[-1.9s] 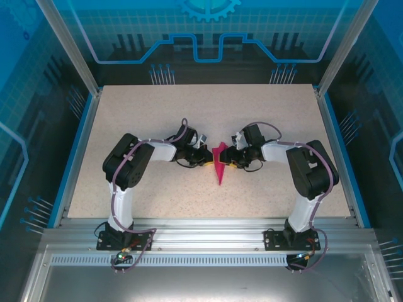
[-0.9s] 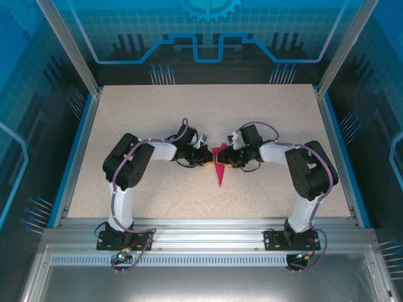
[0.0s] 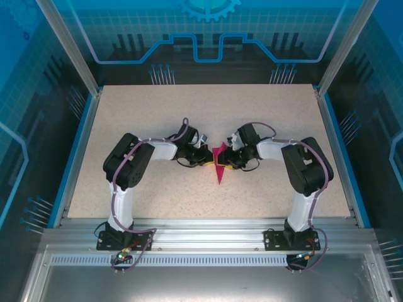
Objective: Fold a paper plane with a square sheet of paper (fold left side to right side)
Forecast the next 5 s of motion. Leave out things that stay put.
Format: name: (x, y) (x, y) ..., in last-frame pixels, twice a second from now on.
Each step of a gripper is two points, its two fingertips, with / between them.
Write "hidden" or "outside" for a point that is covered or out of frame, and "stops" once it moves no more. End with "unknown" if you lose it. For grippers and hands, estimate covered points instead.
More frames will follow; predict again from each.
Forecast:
robot's left gripper: (213, 162)/(213, 162) (204, 160)/(207, 159) (222, 178)/(224, 177) (223, 178)/(225, 177) (222, 180)/(224, 179) (221, 181)/(223, 181) (222, 183)/(224, 182) (221, 194)/(223, 194) (222, 176)/(225, 175) (225, 178)/(227, 178) (225, 179)/(227, 179)

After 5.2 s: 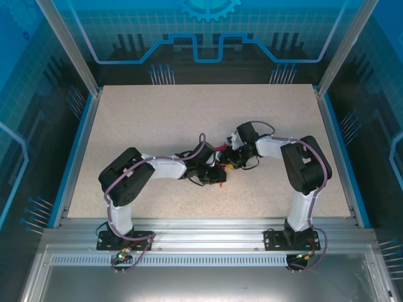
robot's right gripper: (218, 164)/(223, 166) (218, 164)/(223, 166) (224, 158)/(225, 158) (222, 165)/(223, 165) (221, 163)/(222, 164) (221, 161)/(222, 162) (221, 156)/(223, 156) (222, 150)/(223, 151) (222, 147)/(223, 148) (224, 139)/(227, 140) (233, 132)/(237, 133)

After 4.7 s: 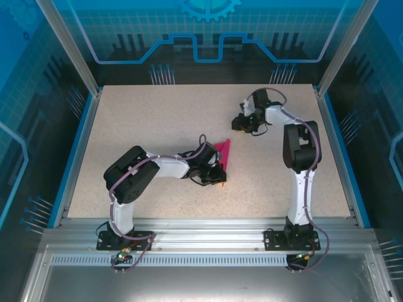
robot's left gripper: (225, 182)/(225, 182) (225, 182)/(225, 182) (224, 183)/(225, 182) (218, 191)/(219, 191) (202, 180)/(204, 180) (186, 168)/(190, 167) (180, 167)/(186, 166) (176, 162)/(182, 161) (175, 161)/(183, 160) (167, 158)/(184, 155) (165, 159)/(183, 156)
robot's right gripper: (231, 129)/(235, 130) (225, 148)/(228, 149) (220, 154)/(223, 154) (220, 153)/(223, 154) (222, 140)/(229, 141) (220, 159)/(235, 157) (226, 166)/(226, 166) (223, 162)/(223, 162) (231, 166)/(239, 168) (225, 172)/(235, 170) (222, 172)/(229, 171)

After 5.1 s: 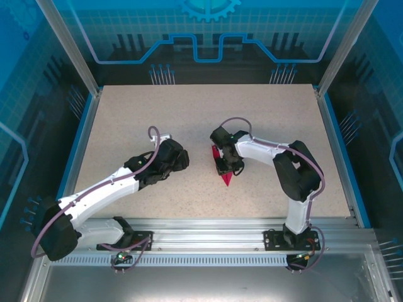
pink paper plane: (224, 161) (223, 154) (224, 133) (225, 135) stops
robot's left gripper: (165, 159)/(183, 156) (163, 159)/(181, 156) (157, 161)/(180, 157) (155, 162)/(178, 158) (154, 163)/(177, 158) (151, 162)/(174, 157) (116, 159)/(137, 145) (110, 158)/(132, 149) (121, 147)/(144, 143) (127, 143)/(148, 141) (126, 142)/(147, 140)
robot's right gripper: (222, 173)/(228, 171) (225, 166)/(225, 166) (225, 143)/(225, 143) (224, 147)/(227, 146) (224, 148)/(229, 147) (223, 139)/(232, 137) (252, 137)/(277, 134) (272, 159)/(295, 160) (264, 143)/(285, 142) (262, 143)/(283, 140) (260, 143)/(281, 140)

